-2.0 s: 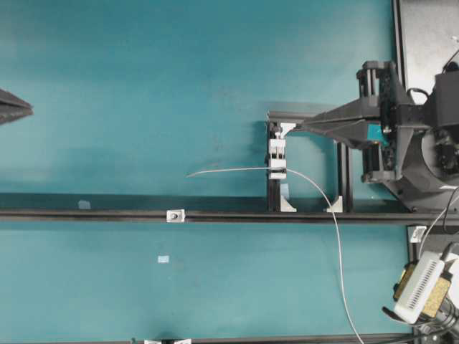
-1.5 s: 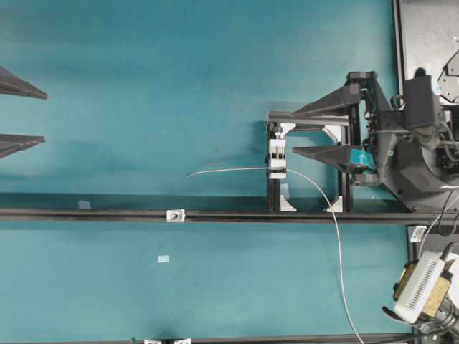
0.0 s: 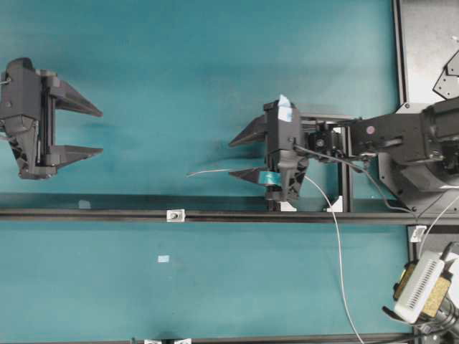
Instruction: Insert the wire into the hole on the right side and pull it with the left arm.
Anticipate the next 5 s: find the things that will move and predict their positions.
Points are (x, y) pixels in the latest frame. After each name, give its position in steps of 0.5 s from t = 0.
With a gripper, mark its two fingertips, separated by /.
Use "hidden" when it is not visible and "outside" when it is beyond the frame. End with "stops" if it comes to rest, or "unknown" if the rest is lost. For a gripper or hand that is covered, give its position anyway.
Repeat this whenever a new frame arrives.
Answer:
thin white wire: (325, 196) (325, 196) (325, 196) (325, 196) (324, 196) (324, 195) (315, 196) (309, 199) (311, 207) (308, 219) (304, 231)
robot's left gripper: (100, 118)/(101, 151) (100, 118)/(101, 151) (100, 118)/(101, 151) (100, 118)/(101, 151) (100, 118)/(101, 151) (100, 118)/(101, 151) (105, 117)/(106, 150) (109, 117)/(110, 150) (117, 132)/(117, 163) (126, 146)/(125, 177) (139, 169)/(136, 200)
robot's right gripper: (232, 177)/(234, 143) (227, 176)/(230, 147) (220, 176)/(223, 148) (216, 173)/(218, 152) (216, 163)/(216, 162) (218, 161)/(218, 160) (226, 150)/(226, 149) (238, 140)/(238, 139) (250, 158)/(250, 158) (245, 179)/(245, 179) (236, 206)/(236, 205)

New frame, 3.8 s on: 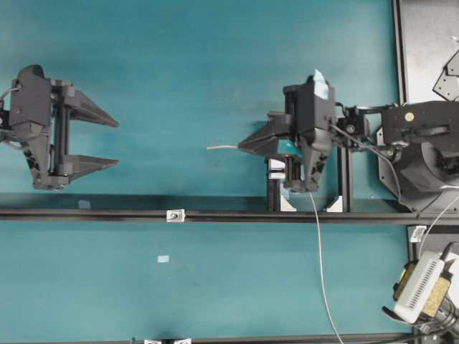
thin white wire: (313, 201) (309, 213) (306, 225) (302, 237) (294, 243) (285, 245) (281, 246) (278, 247) (275, 248) (270, 248) (265, 249)
robot's left gripper: (116, 129)/(116, 162) (122, 142)/(121, 174) (134, 158)/(132, 189) (141, 179)/(138, 210) (150, 184)/(146, 214) stops
robot's right gripper: (245, 146)/(245, 146) (250, 168)/(250, 168) (241, 192)/(241, 191) (231, 215)/(231, 215) (228, 219)/(228, 218) (226, 218)/(226, 217) (223, 219)/(223, 219) (222, 218)/(222, 217) (221, 219)/(221, 219) (218, 219)/(218, 219) (209, 216)/(209, 215)

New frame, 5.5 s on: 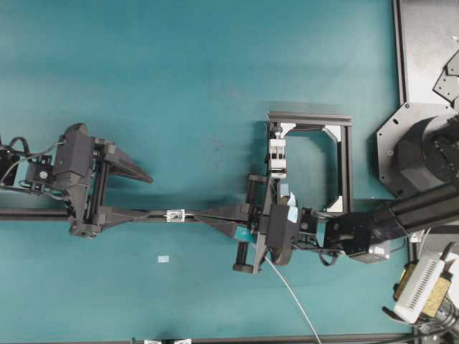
thin white wire: (256, 247) (252, 247) (248, 246) (248, 246) (248, 246) (248, 246) (248, 246) (248, 246) (244, 246) (233, 245) (219, 238)
robot's left gripper: (149, 185)/(146, 215) (149, 185)/(146, 215) (149, 184)/(146, 214) (155, 189)/(154, 219) (158, 192)/(156, 219) (162, 219)/(162, 219) (162, 221)/(162, 221) (162, 222)/(162, 222) (158, 221)/(158, 221) (139, 215)/(139, 215) (101, 205)/(101, 205)
robot's right gripper: (200, 215)/(200, 215) (193, 215)/(193, 214) (188, 217)/(188, 216) (188, 217)/(188, 217) (188, 217)/(189, 217) (188, 217)/(188, 216) (188, 217)/(189, 216) (187, 224)/(189, 211) (188, 235)/(197, 194) (202, 235)/(210, 194) (209, 233)/(216, 191)

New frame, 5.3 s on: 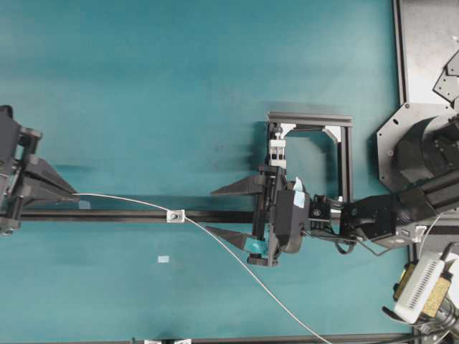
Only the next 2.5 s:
robot's left gripper: (75, 196)/(75, 196) (66, 195)/(66, 195) (65, 196)/(65, 196) (67, 177)/(61, 215) (73, 153)/(69, 199) (74, 131)/(70, 179)
robot's right gripper: (209, 233)/(216, 191) (209, 233)/(216, 191) (209, 233)/(216, 192) (208, 233)/(215, 192) (213, 230)/(219, 187) (218, 205)/(226, 162)

